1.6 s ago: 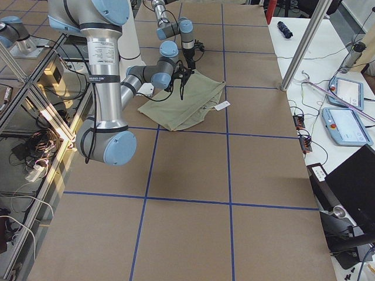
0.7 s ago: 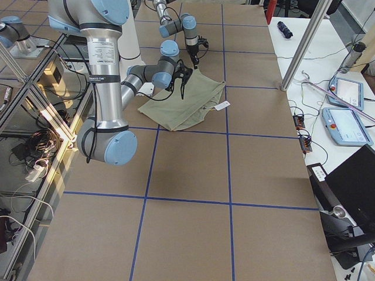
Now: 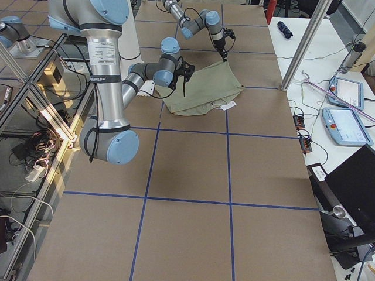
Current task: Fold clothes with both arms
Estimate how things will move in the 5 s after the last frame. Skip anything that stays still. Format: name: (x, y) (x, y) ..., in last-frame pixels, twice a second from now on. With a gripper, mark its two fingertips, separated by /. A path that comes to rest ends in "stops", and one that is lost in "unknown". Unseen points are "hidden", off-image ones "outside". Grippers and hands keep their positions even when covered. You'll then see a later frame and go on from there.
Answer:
olive green shirt: (200, 89) (210, 89) (217, 89) stops
robot's left gripper: (225, 61)/(225, 62) (245, 66)/(246, 66) (254, 69)/(254, 70) (254, 63)/(257, 68) (242, 53)/(243, 59) (228, 39)/(226, 44) (225, 37)/(223, 42) stops
robot's right gripper: (182, 76)/(175, 88) (184, 77)/(177, 89) (184, 78)/(177, 90) (186, 82)/(180, 94) (189, 84)/(184, 95) (185, 84)/(184, 94) (182, 87)/(181, 96) (180, 92)/(179, 101) (179, 96)/(179, 104) (178, 104)/(177, 112) (183, 98)/(183, 106)

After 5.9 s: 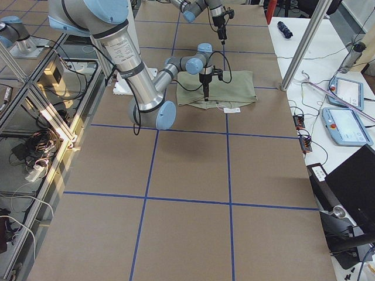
robot's right gripper: (205, 94)/(206, 101) (207, 95)/(208, 102) (206, 97)/(207, 104) (206, 99)/(206, 107) (204, 103)/(205, 111) (207, 104)/(208, 113) (220, 100)/(222, 108) (230, 98)/(232, 106) (232, 96)/(234, 105) (231, 101)/(233, 109) (233, 103)/(235, 111)

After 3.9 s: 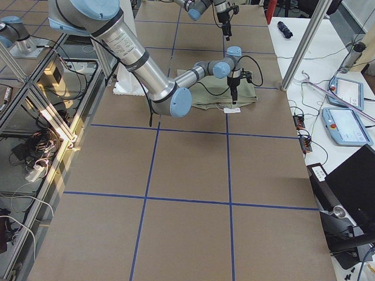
robot's left gripper: (231, 37)/(228, 41) (231, 37)/(229, 41) (231, 37)/(229, 41) (229, 38)/(227, 42) (210, 48)/(211, 50) (189, 61)/(192, 64) (181, 69)/(184, 73) (180, 70)/(183, 74) (181, 72)/(183, 75) stops
robot's right gripper: (232, 96)/(234, 104) (231, 100)/(233, 108) (233, 102)/(234, 110) (230, 96)/(232, 105) (217, 92)/(217, 102) (208, 89)/(206, 101) (203, 88)/(201, 100) stops

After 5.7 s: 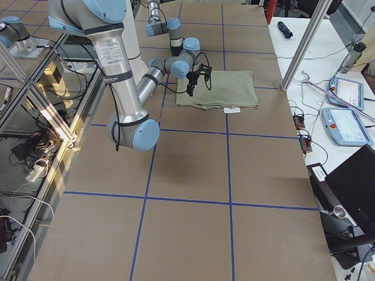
olive green shirt: (217, 89) (217, 89) (216, 89) (216, 88) (216, 88) (216, 88) (216, 88) (217, 88) (216, 87) (212, 85) (207, 84)
robot's left gripper: (182, 73)/(182, 73) (182, 72)/(182, 73) (181, 72)/(181, 72) (181, 71)/(181, 71) (180, 71)/(181, 71) (180, 71)/(181, 71) (180, 71)/(181, 71) (180, 71)/(181, 71) (180, 71)/(180, 71) (174, 63)/(174, 64) (166, 55)/(166, 56)
robot's right gripper: (195, 86)/(192, 96) (187, 85)/(181, 95) (179, 88)/(172, 97) (181, 92)/(174, 101) (184, 95)/(177, 103) (183, 96)/(177, 104) (183, 97)/(177, 104) (182, 99)/(181, 100) (183, 92)/(183, 93) (177, 80)/(176, 81) (169, 75)/(168, 76)

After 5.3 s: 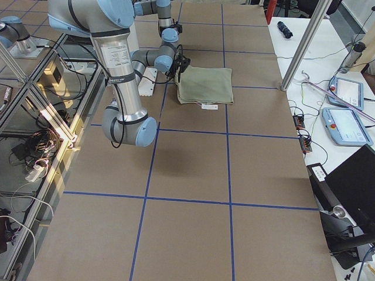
olive green shirt: (203, 83) (206, 84) (209, 85) (212, 86) stops
robot's left gripper: (169, 58)/(169, 58) (190, 56)/(190, 56) (202, 62)/(202, 62) (211, 60)/(211, 60) (216, 62)/(216, 62) (228, 57)/(230, 59) (234, 45)/(238, 50) (238, 38)/(241, 44) stops
robot's right gripper: (174, 77)/(173, 77) (190, 84)/(190, 84) (204, 87)/(204, 88) (212, 88)/(211, 88) (217, 87)/(215, 88) (228, 84)/(221, 91) (225, 73)/(217, 83) (208, 73)/(202, 83) (206, 81)/(203, 90) (213, 83)/(210, 92) (230, 84)/(227, 93)

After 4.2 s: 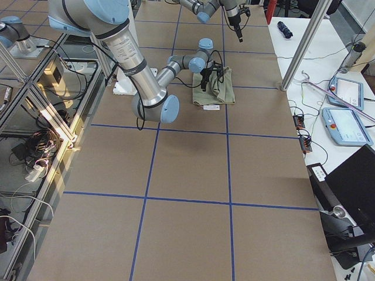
robot's left gripper: (239, 36)/(241, 42) (239, 36)/(241, 42) (239, 36)/(241, 42) (240, 34)/(242, 40) (246, 19)/(245, 26) outside/(243, 6) outside outside outside outside outside
robot's right gripper: (207, 82)/(204, 91) (218, 83)/(215, 92) (234, 85)/(232, 94) (243, 84)/(241, 93) (250, 96)/(250, 107) (242, 124)/(244, 139) (216, 169)/(221, 189) (204, 185)/(207, 207) (198, 186)/(201, 208) (195, 187)/(196, 208) (194, 187)/(195, 208)

